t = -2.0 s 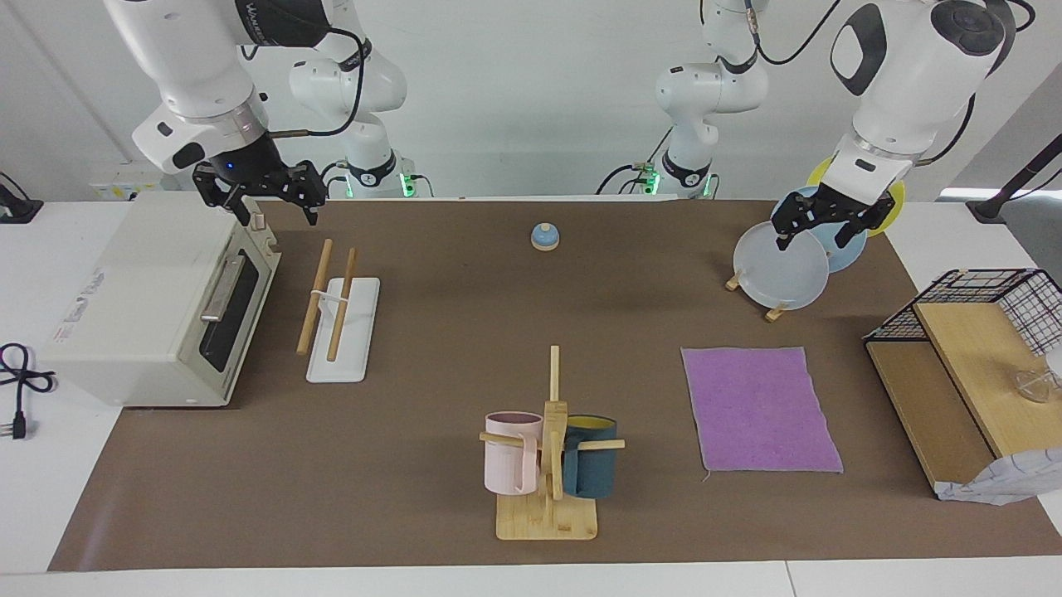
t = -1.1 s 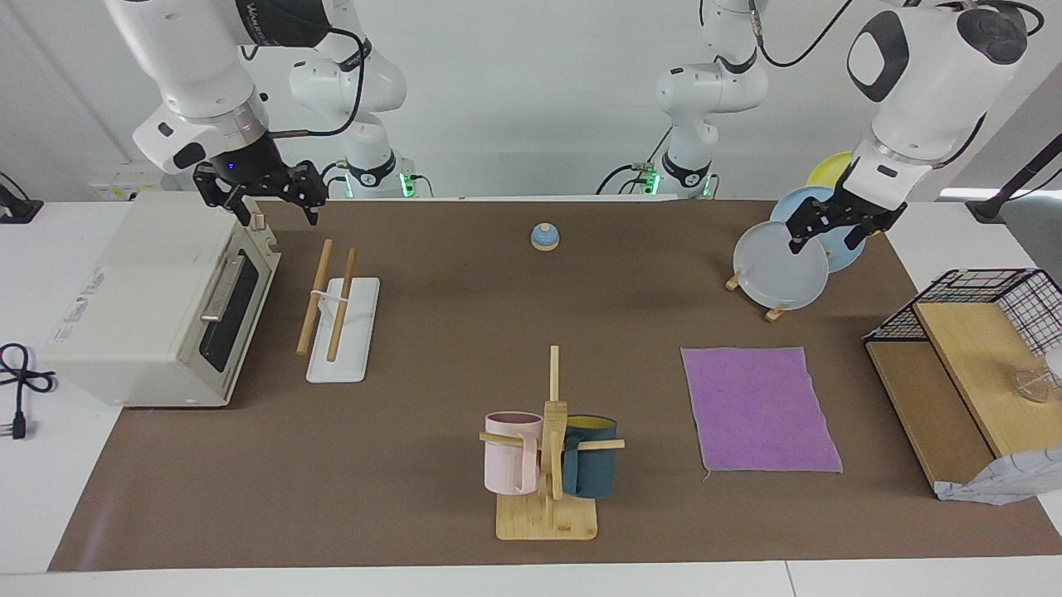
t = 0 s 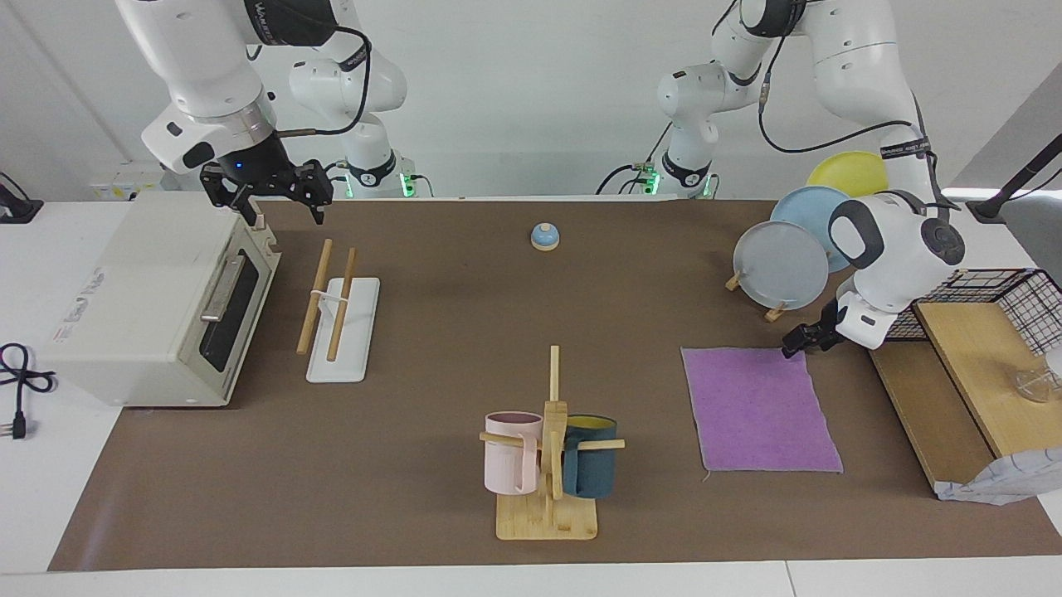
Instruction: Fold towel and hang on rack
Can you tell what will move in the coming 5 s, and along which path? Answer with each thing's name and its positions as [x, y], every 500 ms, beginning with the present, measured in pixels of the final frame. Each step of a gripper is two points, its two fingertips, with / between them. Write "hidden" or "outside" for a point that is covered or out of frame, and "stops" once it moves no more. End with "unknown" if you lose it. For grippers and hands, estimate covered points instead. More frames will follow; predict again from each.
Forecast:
purple and gray towel: [760, 408] [760, 408] [760, 408] [760, 408] [760, 408] [753, 406] [726, 399] [709, 395] stops
robot's left gripper: [789, 354]/[824, 347] [784, 356]/[811, 350] [784, 356]/[803, 351] [789, 357]/[798, 354] [792, 356]/[792, 356] [776, 349]/[777, 349] [668, 339]/[668, 339] [661, 340]/[690, 346] [692, 338]/[737, 342] [690, 345]/[728, 348] [685, 348]/[718, 350]

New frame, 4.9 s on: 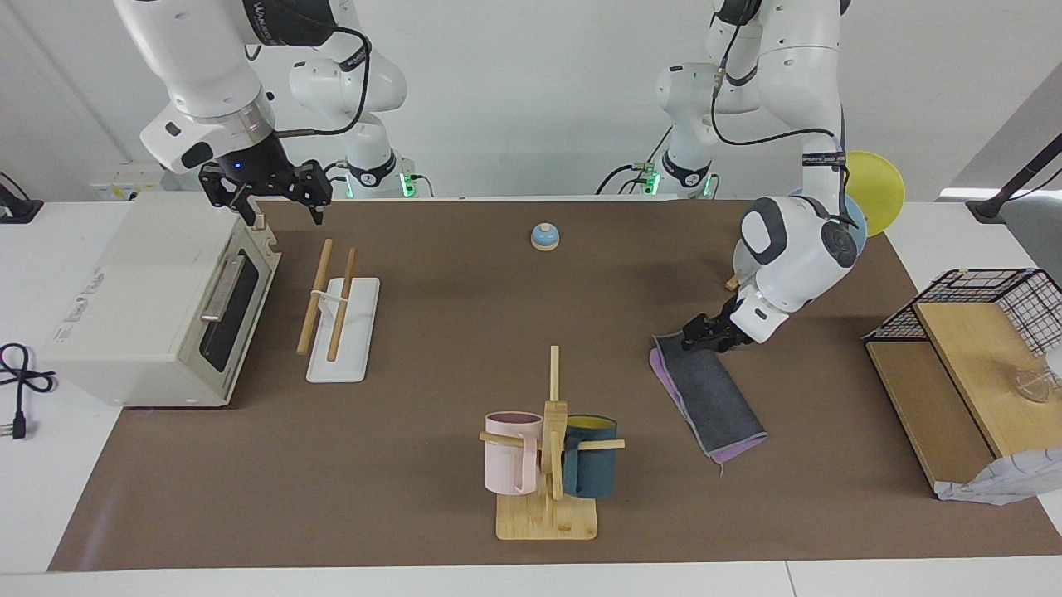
purple and gray towel: [709, 395] [709, 395] [709, 395] [709, 395] [709, 394] [709, 355] [663, 307] [586, 269] [535, 255] [531, 252] [527, 248]
robot's left gripper: [685, 348]/[720, 350] [686, 350]/[714, 351] [692, 352]/[706, 353] [699, 353]/[700, 353] [701, 352]/[702, 352] [705, 331]/[706, 331] [672, 290]/[672, 289] [596, 251]/[595, 250] [538, 234]/[538, 233] [527, 229]/[526, 228] [518, 225]/[517, 224]
robot's right gripper: [254, 221]/[316, 220] [254, 221]/[316, 220] [254, 221]/[316, 220] [254, 221]/[316, 220] [255, 220]/[317, 219] [261, 222]/[322, 220] [327, 215]/[375, 217] [419, 214]/[435, 235] [457, 205]/[458, 236] [482, 215]/[485, 247] [505, 235]/[510, 267]

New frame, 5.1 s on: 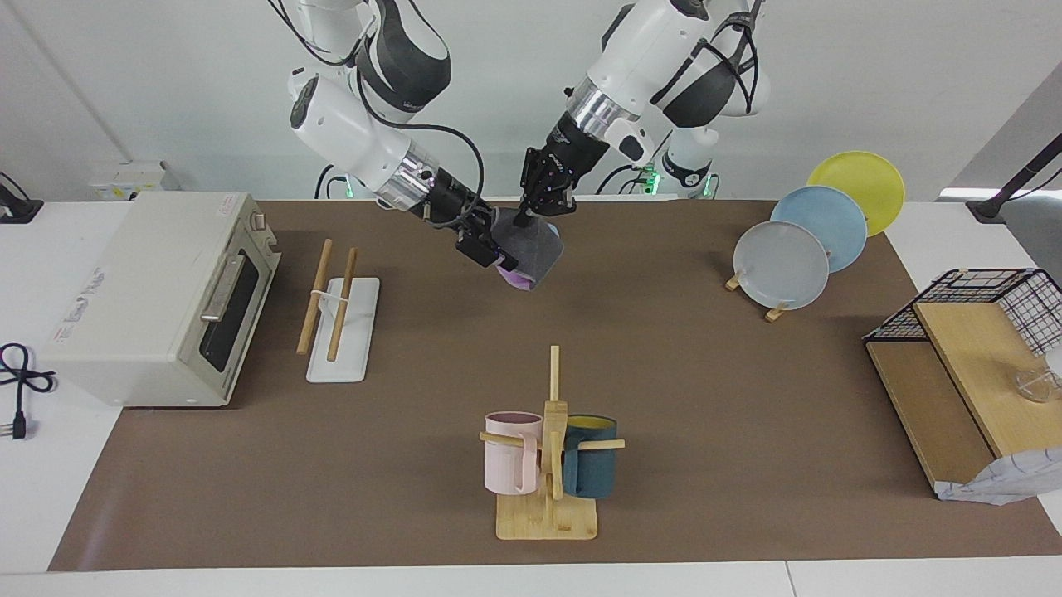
purple and gray towel: [526, 247] [518, 249] [514, 257] [477, 292] [388, 311] [346, 305] [330, 301] [322, 299] [322, 299] [334, 303] [334, 303]
robot's left gripper: [517, 224]/[517, 223] [516, 225]/[516, 224] [517, 228]/[512, 220] [559, 258]/[545, 222] [660, 289]/[664, 257] [715, 295]/[735, 273] [762, 274]/[806, 261] [780, 233]/[832, 229] [778, 223]/[832, 220] stops
robot's right gripper: [508, 238]/[513, 267] [518, 253]/[519, 256] [518, 255]/[518, 255] [460, 271]/[461, 271] [386, 287]/[387, 287] [314, 292]/[315, 292] [286, 294]/[287, 294] [277, 293]/[278, 293] [269, 293]/[286, 292] [242, 285]/[293, 280] [229, 252]/[288, 244]

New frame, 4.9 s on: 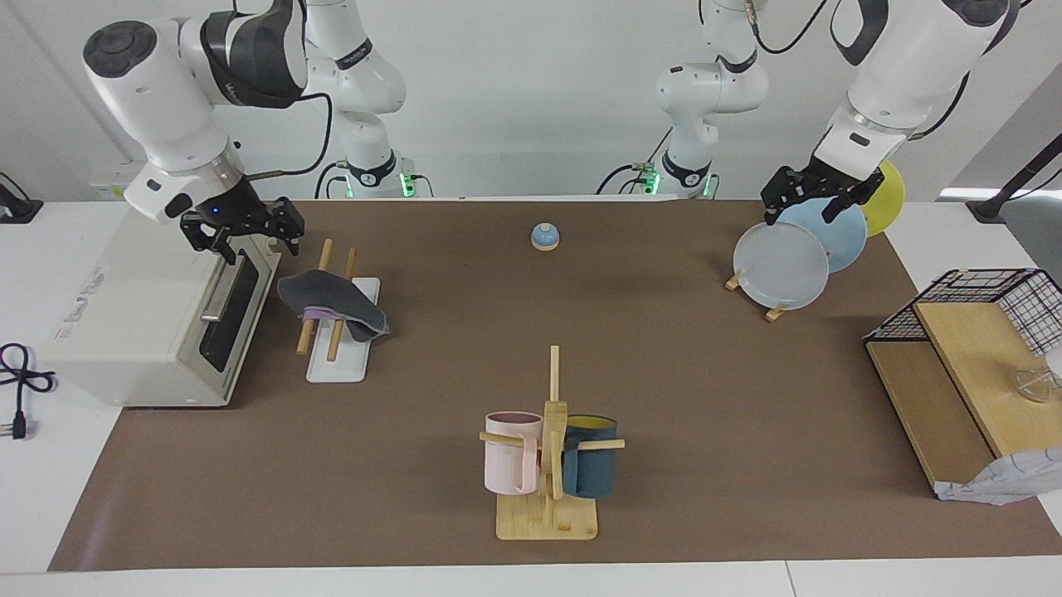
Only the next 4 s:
robot's right gripper: [235, 260]/[293, 252] [231, 227]/[296, 222] [240, 218]/[304, 217] [236, 216]/[299, 215] stops

